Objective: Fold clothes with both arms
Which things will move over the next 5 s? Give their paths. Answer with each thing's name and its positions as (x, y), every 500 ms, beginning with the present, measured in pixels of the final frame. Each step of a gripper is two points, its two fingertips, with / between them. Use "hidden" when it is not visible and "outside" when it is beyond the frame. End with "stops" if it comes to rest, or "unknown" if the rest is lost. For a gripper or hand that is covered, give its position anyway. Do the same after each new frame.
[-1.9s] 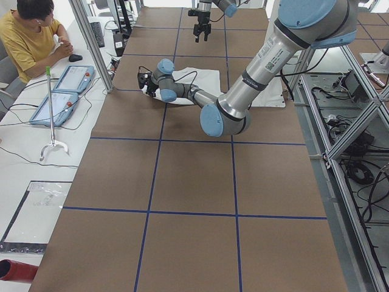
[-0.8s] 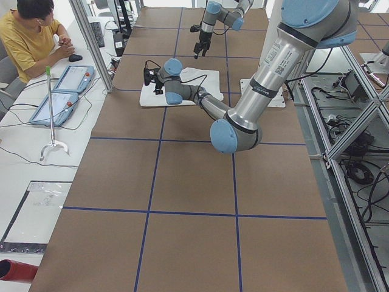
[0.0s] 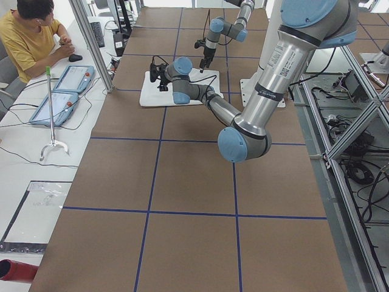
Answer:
white cloth: (181, 88) (181, 88) (181, 88) (181, 88) (182, 87) (184, 86) (185, 86) (185, 86) (185, 86) (187, 86) (191, 86)
robot's left gripper: (158, 88)/(158, 76) (158, 86)/(158, 74) (158, 85)/(157, 73) (158, 84)/(158, 72) (158, 83)/(158, 71) (163, 82)/(162, 70) (198, 90)/(194, 80) (222, 104)/(217, 95) (225, 104)/(221, 97) (224, 97)/(223, 96) (232, 82)/(232, 81)
robot's right gripper: (201, 73)/(207, 68) (204, 73)/(210, 69) (207, 74)/(213, 69) (210, 74)/(215, 70) (213, 72)/(214, 72) (215, 69)/(216, 69) (217, 68)/(217, 67) (217, 67)/(217, 67) (217, 67)/(217, 67) (217, 67)/(217, 67) (220, 62)/(221, 61)

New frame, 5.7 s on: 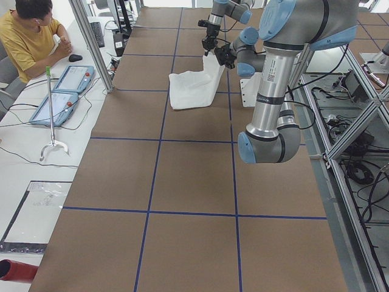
white cloth: (196, 86) (193, 88) (190, 90) stops
robot's left gripper: (223, 63)/(222, 63) (207, 78)/(207, 78) (187, 87)/(187, 87) (164, 108)/(163, 100) (156, 116)/(157, 108) (139, 136)/(143, 126) (119, 162)/(129, 149) (121, 178)/(133, 161) (128, 181)/(139, 163) stops
robot's right gripper: (207, 56)/(208, 56) (188, 61)/(189, 61) (174, 68)/(175, 68) (157, 67)/(163, 65) (154, 55)/(160, 51) (156, 30)/(160, 24) (168, 7)/(170, 2) (177, 4)/outside stops

